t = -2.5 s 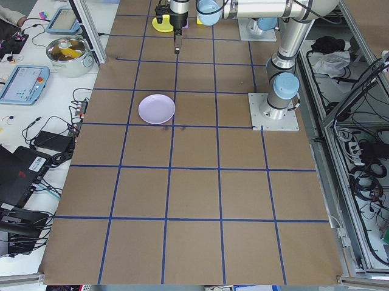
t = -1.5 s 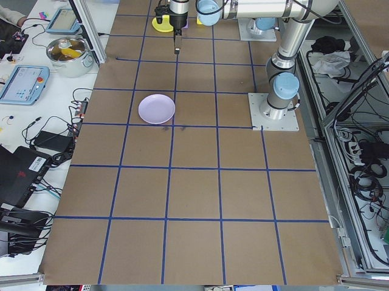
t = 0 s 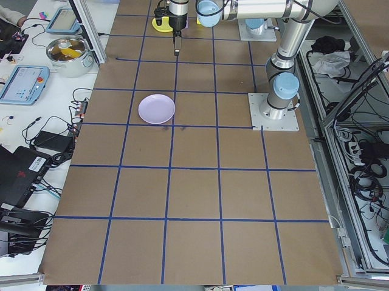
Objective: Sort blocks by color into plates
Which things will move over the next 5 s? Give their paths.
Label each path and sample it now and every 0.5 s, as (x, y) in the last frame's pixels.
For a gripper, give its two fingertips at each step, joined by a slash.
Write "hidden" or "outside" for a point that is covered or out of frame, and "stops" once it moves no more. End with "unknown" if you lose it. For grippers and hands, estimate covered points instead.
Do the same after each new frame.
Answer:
yellow block: (201, 19) (198, 14) (196, 9) hidden hidden (167, 21) stops
right gripper: (201, 21)/(201, 17) (198, 16)/(198, 12) (196, 10)/(196, 7) (187, 9)/(187, 5) (174, 11)/(174, 7) (169, 18)/(169, 15) (170, 20)/(170, 16) (176, 17)/(176, 13) (181, 16)/(181, 12) (183, 19)/(183, 15) (185, 21)/(185, 18)

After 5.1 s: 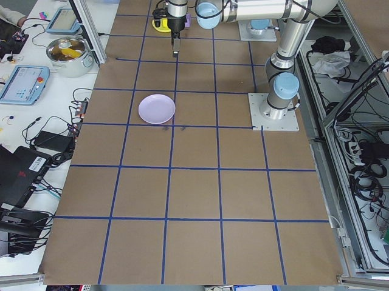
purple block: (185, 21) (188, 39) (190, 55) (192, 67) (192, 69) (192, 70) (192, 70) (192, 70) (192, 70) (192, 68) (191, 66)
left gripper: (175, 58)/(176, 53) (175, 58)/(176, 53) (175, 58)/(176, 53) (176, 59)/(176, 54) (177, 61)/(177, 56) (179, 61)/(179, 56) (181, 60)/(181, 55) (185, 65)/(185, 60) (189, 71)/(189, 65) stops
right gripper: (185, 22)/(185, 18) (188, 41)/(188, 37) (190, 57)/(190, 52) (190, 65)/(190, 61) (186, 59)/(186, 55) (182, 43)/(182, 39) (177, 25)/(177, 21) outside outside outside outside

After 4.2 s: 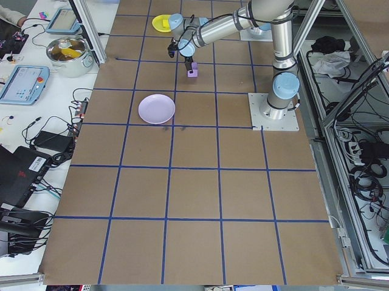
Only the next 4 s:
purple block: (192, 70) (191, 68) (190, 65) (177, 70) (163, 81) (153, 95) (149, 104) (149, 109) (149, 109)
left gripper: (191, 73)/(191, 67) (190, 71)/(191, 65) (190, 68)/(190, 63) (175, 71)/(177, 67) (161, 82)/(164, 77) (151, 96)/(154, 92) (147, 102)/(151, 97) (149, 99)/(153, 94) (162, 78)/(163, 73)

